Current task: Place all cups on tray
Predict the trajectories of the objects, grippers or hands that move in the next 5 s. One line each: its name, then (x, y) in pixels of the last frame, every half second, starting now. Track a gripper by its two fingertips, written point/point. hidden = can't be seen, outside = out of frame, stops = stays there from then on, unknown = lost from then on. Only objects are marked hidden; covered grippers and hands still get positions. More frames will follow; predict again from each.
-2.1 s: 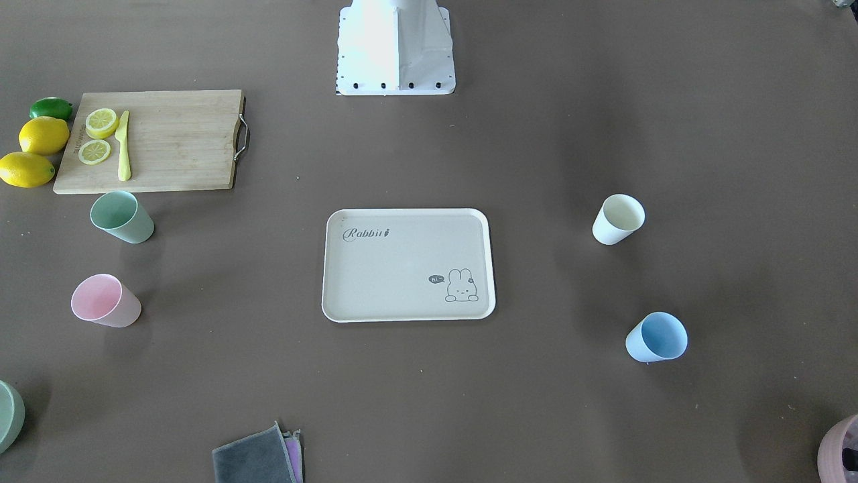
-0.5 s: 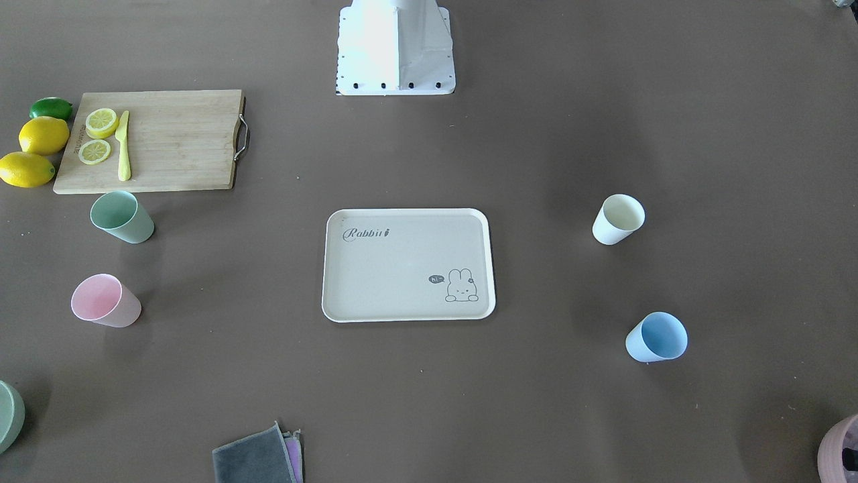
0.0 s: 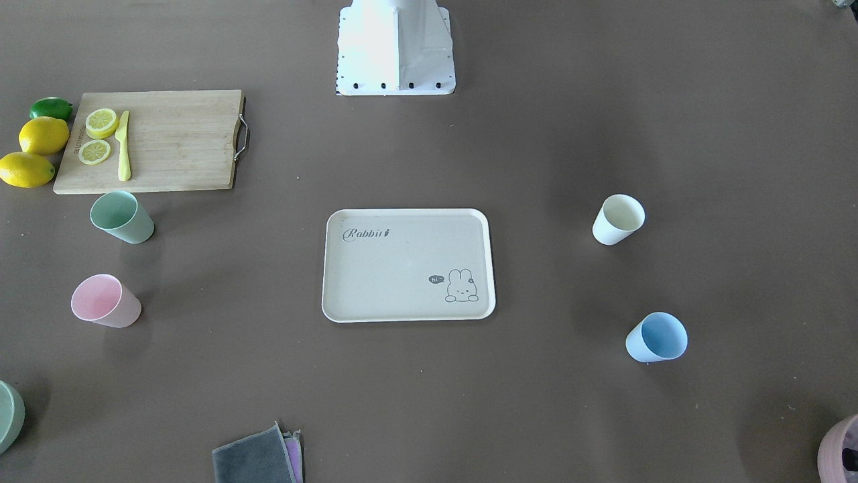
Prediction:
cream cup: (618, 220) (618, 220) (618, 220) (617, 220) (615, 219) (593, 222) (540, 229) (507, 225) (475, 222) (449, 219) (449, 219)
robot's left gripper: outside outside/(817, 147) (741, 201)/(698, 186) (675, 223)/(632, 212) (653, 230)/(625, 224) (622, 228)/(620, 227) (544, 234)/(543, 234) (477, 227)/(475, 226) (471, 222)/(460, 219) (592, 206)/(540, 193) (691, 192)/(635, 176)
robot's right gripper: outside outside (19, 231)/outside (34, 233)/outside (34, 233)/outside (34, 233)/outside (34, 236)/outside (44, 252)/outside (48, 255)/outside (58, 272)/outside (80, 284)/(26, 288)

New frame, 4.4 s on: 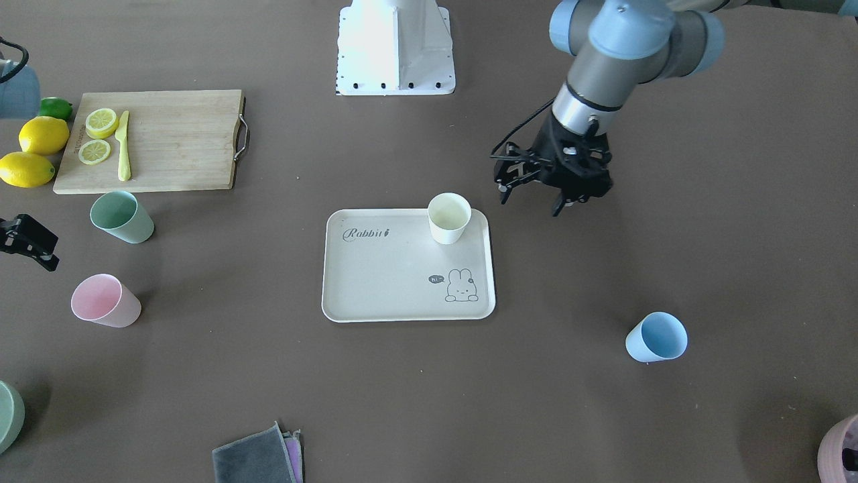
pink cup: (106, 301) (106, 301) (106, 301) (111, 302) (121, 305) (221, 297) (312, 287) (332, 283) (353, 279) stops
robot's left gripper: (552, 213)/(507, 201) (686, 192)/(631, 176) (694, 192)/(638, 176) (695, 192)/(639, 177) (695, 192)/(639, 177) (694, 192)/(638, 178) (693, 194)/(637, 179) (691, 195)/(635, 180) (699, 207)/(642, 193) (730, 280)/(669, 271) (732, 343)/(675, 334)
robot's right gripper: (54, 266)/outside (77, 281)/(22, 285) (85, 292)/(44, 295) (93, 295)/(76, 296) (96, 304)/(94, 304) (189, 305)/(188, 305) (312, 277)/(311, 277) (349, 273)/(341, 271) (338, 278)/(297, 267) (198, 246)/(136, 242) (59, 192)/outside

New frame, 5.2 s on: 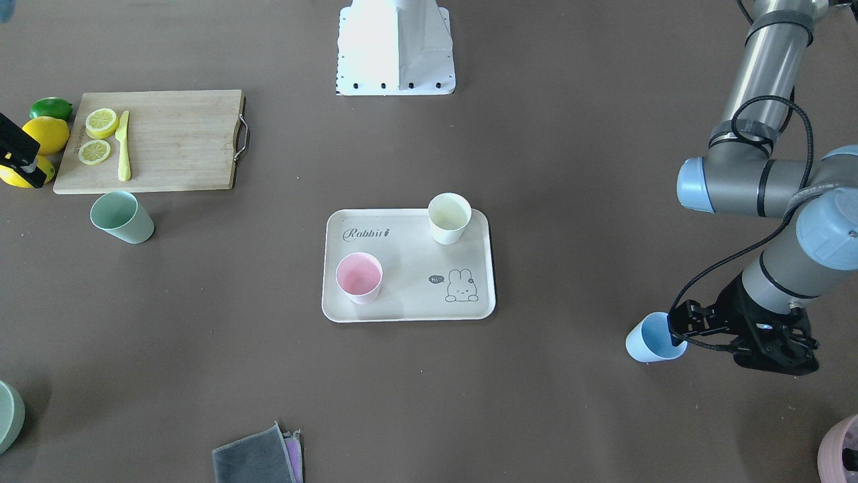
blue cup: (657, 338) (657, 338) (618, 324) (557, 303) (495, 281) (466, 271) (459, 268) stops
green cup: (122, 217) (122, 217) (122, 217) (122, 217) (122, 217) (122, 217) (122, 217) (122, 217) (122, 217) (143, 218) (187, 221)
robot's left gripper: (730, 349)/(674, 340) (706, 345)/(655, 335) (678, 345)/(666, 342) (639, 333)/(638, 333) (513, 283)/(511, 283) (480, 273)/(479, 272) (489, 273)/(474, 270) (661, 274)/(605, 261) (741, 269)/(682, 253) stops
robot's right gripper: (41, 183)/outside (34, 182)/outside (33, 182)/outside (14, 175)/outside outside outside outside (53, 185)/outside (105, 202)/(52, 204) (117, 211)/(76, 213) (122, 218)/(114, 218)

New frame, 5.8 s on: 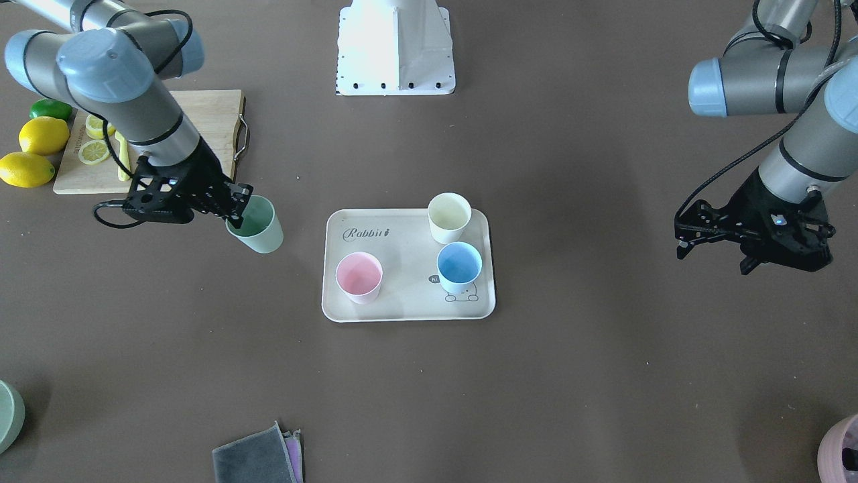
green cup: (255, 224) (349, 222) (363, 226) stops
robot's left gripper: (740, 270)/(682, 255) (740, 271)/(681, 256) (740, 270)/(681, 256) (749, 264)/(690, 249) (844, 227)/(784, 209) outside/(834, 166) outside/(837, 154) outside/(847, 141) stops
robot's right gripper: (236, 225)/(235, 225) (336, 219)/(335, 219) (355, 223)/(347, 222) (334, 241)/(286, 235) (107, 258)/(41, 263) outside outside stops

